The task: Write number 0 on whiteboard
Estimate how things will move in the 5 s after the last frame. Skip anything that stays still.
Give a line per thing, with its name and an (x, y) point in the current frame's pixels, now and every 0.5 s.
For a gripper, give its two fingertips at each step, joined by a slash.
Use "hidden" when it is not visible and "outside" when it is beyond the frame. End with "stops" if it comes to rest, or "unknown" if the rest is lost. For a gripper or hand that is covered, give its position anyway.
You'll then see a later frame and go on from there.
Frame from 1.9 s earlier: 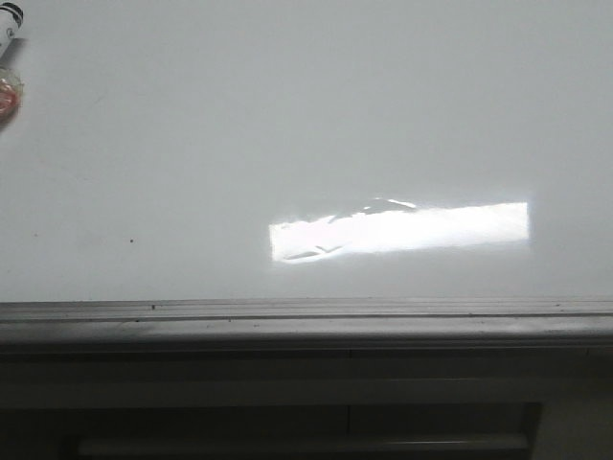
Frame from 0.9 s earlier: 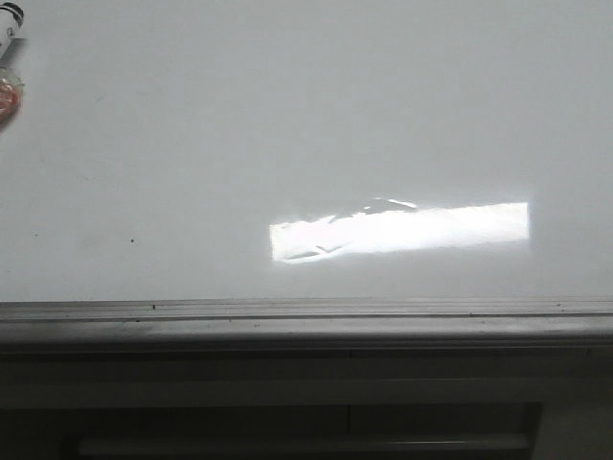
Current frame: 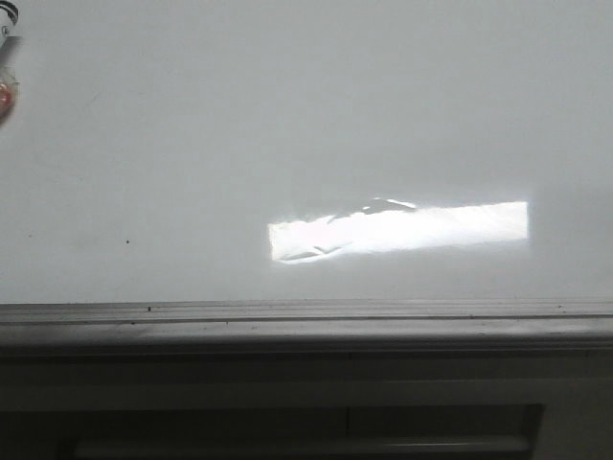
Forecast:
white marker with taped red magnet: (4, 63) (4, 63) (6, 63) (28, 59) (63, 52) (106, 18) (110, 15) (108, 19) (105, 24) (102, 28) (108, 25)
left gripper: outside outside outside outside (7, 170)/(0, 119) (41, 160)/(10, 90) (43, 160)/(11, 89) (40, 165)/(9, 95) (33, 176)/(6, 104) (23, 191)/(2, 117) (31, 184)/(5, 110)

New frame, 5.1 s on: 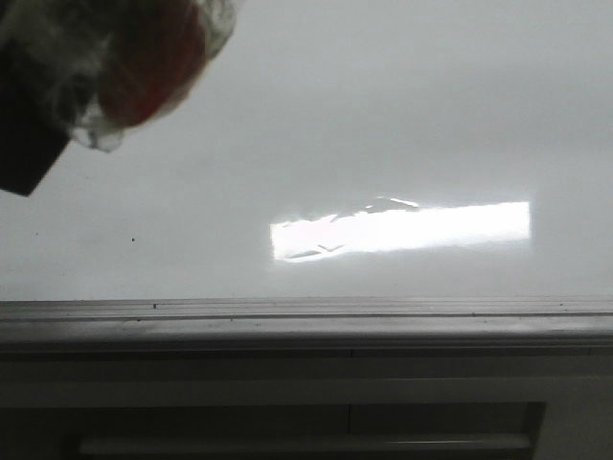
white marker with taped red magnet: (109, 24) (105, 57) (106, 39) (103, 40) (103, 40) hidden hidden hidden (378, 2) (405, 2) (427, 21)
left gripper: (34, 181)/(6, 107) (14, 213)/(0, 139) (29, 188)/(3, 115) (24, 194)/(2, 121) (22, 195)/(2, 122) outside outside outside outside outside outside
right gripper: outside (14, 62)/(115, 19) (44, 106)/(92, 66) (61, 97)/(86, 72) (62, 91)/(86, 72) outside outside outside outside outside outside

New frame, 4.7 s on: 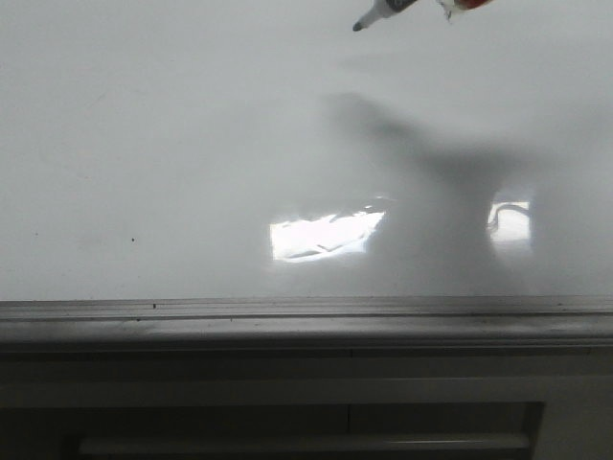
white marker with taped red magnet: (423, 2) (430, 33) (436, 65) (443, 96) (492, 96) (538, 36) (467, 11) (433, 33) (402, 2) hidden hidden
right gripper: outside outside outside (424, 105)/(439, 94) (473, 108)/(487, 97) (522, 50)/(535, 40) (458, 17)/(472, 11) (417, 44)/(432, 36) outside outside outside

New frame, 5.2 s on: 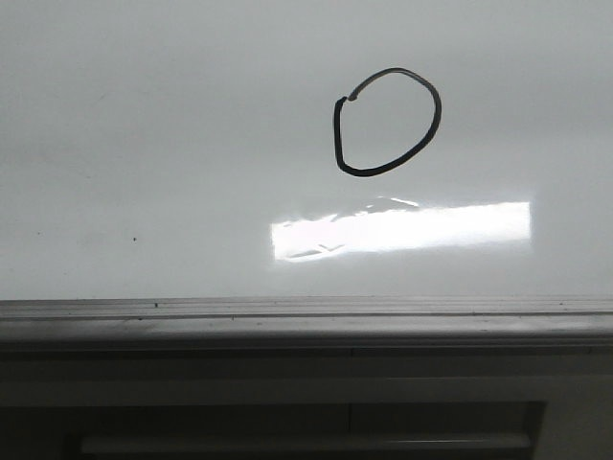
white marker with taped red magnet: hidden hidden hidden hidden (169, 19) (228, 61) (244, 80) (250, 94) (255, 105) stops
left gripper: outside outside outside outside (157, 89)/(184, 69) (226, 145)/(253, 126) (223, 145)/(273, 117) (202, 131)/(282, 91) (167, 69)/(262, 15) outside outside

